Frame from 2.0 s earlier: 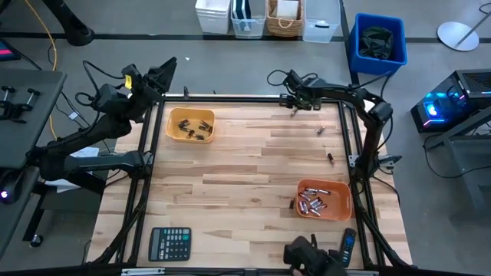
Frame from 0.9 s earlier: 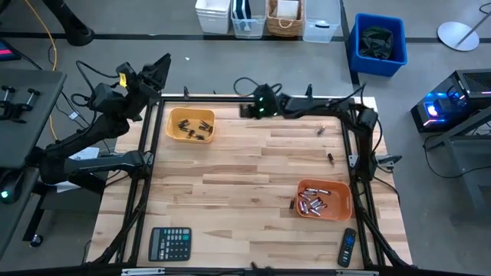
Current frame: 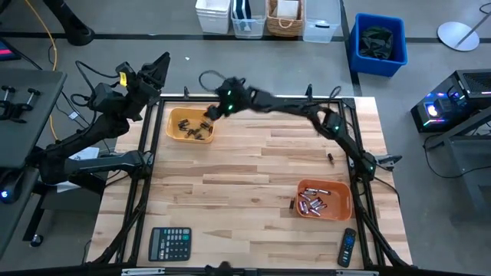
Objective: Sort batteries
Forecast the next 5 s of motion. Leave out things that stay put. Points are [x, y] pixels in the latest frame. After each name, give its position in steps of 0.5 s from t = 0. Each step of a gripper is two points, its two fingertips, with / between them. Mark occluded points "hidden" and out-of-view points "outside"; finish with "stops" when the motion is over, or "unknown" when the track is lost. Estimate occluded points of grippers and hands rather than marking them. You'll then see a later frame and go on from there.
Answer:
black and copper battery: [321, 130] [321, 130] [321, 130] [320, 131] hidden hidden [203, 129] stops
robot's right gripper: [204, 115]/[210, 113] [271, 104]/[281, 100] [315, 126]/[324, 130] [317, 128]/[326, 133] [310, 131]/[312, 131] [240, 116]/[241, 116] [202, 117]/[206, 116] [241, 117]/[249, 111] [312, 150]/[323, 147] [325, 160]/[335, 157] [321, 164]/[327, 162]

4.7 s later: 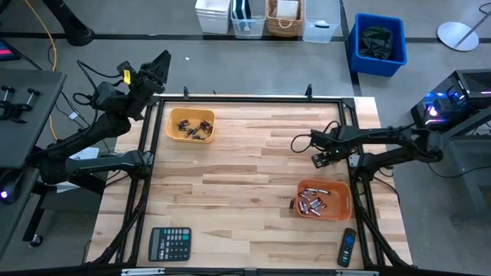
black and copper battery: [331, 159] hidden hidden [203, 120] [193, 129] stops
orange tray of silver batteries: [324, 199] [324, 199] [324, 199] [324, 199] [324, 199] [324, 199] [324, 199] [313, 180] [306, 167] stops
robot's left gripper: [167, 50]/[169, 53] [167, 51]/[169, 53] [167, 51]/[169, 53] [169, 51]/[170, 53] [168, 51]/[170, 53] [170, 52]/[171, 55] [170, 52]/[171, 55] [169, 52]/[171, 55] [169, 51]/[171, 55] [179, 57]/[184, 60] [187, 61]/[191, 65]
robot's right gripper: [325, 163]/[335, 159] [308, 156]/[309, 156] [245, 121]/[245, 121] [200, 116]/[204, 114] [246, 143]/[253, 135] [280, 194]/[289, 190] [317, 237]/[319, 231] [314, 209]/[314, 209] [305, 196]/[305, 196] [276, 203]/[282, 203] [274, 204]/[282, 203]

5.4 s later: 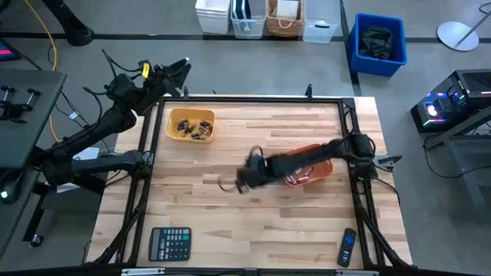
robot's left gripper: [186, 60]/[190, 64] [190, 64]/[190, 67] [171, 81]/[170, 89] [166, 108]/[165, 112] [178, 117]/[178, 117] [191, 132]/[191, 132] [191, 132]/[191, 132] [191, 132]/[191, 132] [190, 137]/[190, 137] [191, 139]/[191, 139] [192, 141]/[192, 141]
robot's right gripper: [254, 182]/[255, 182] [210, 121]/[211, 121] [195, 122]/[202, 118] [237, 125]/[242, 119] [286, 153]/[286, 153] [302, 183]/[302, 183] [291, 163]/[291, 163] [295, 162]/[295, 162] [301, 169]/[301, 169] [312, 153]/[312, 153] [308, 156]/[308, 156]

